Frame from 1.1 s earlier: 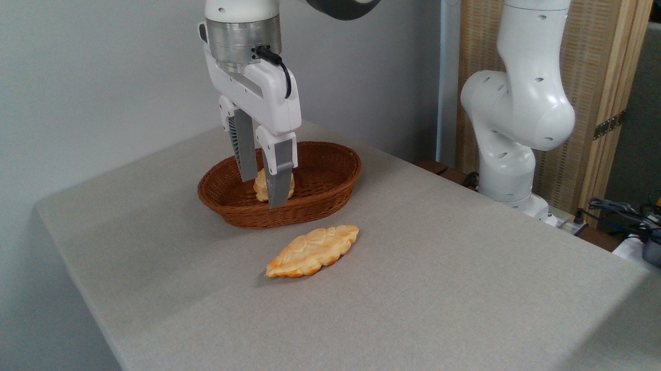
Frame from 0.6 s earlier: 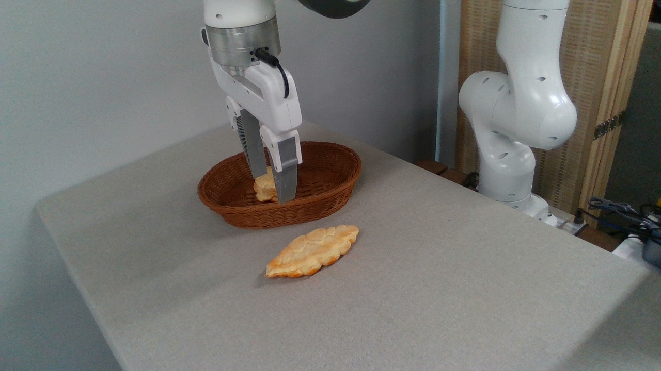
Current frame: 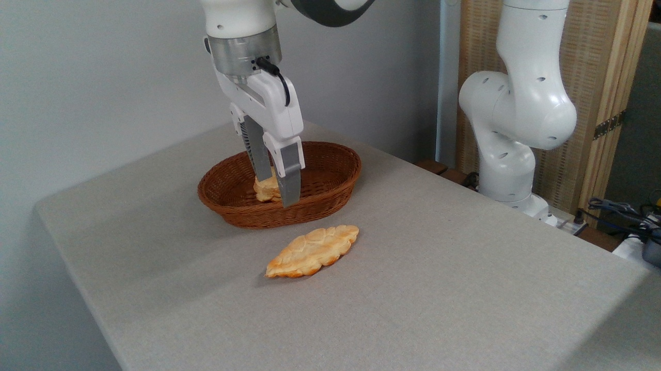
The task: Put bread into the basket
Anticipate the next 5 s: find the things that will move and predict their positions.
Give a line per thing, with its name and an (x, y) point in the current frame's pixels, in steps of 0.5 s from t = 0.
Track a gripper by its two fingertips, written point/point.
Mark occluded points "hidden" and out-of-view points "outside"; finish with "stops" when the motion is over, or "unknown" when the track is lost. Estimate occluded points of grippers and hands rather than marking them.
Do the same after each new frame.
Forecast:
long scalloped golden bread: (313, 250) (313, 250) (313, 250) (313, 250) (313, 250) (313, 251) (312, 251) (311, 251) (291, 220) (279, 174) (287, 160)
robot gripper with gray fingers: (291, 205)/(263, 179) (304, 228)/(277, 202) (312, 249)/(287, 225) (318, 268)/(295, 245) (317, 270)/(294, 247) (315, 270)/(294, 248) (313, 267)/(296, 249) (309, 263)/(297, 250) (287, 227)/(278, 214) (273, 178)/(269, 168) (278, 164)/(274, 156)

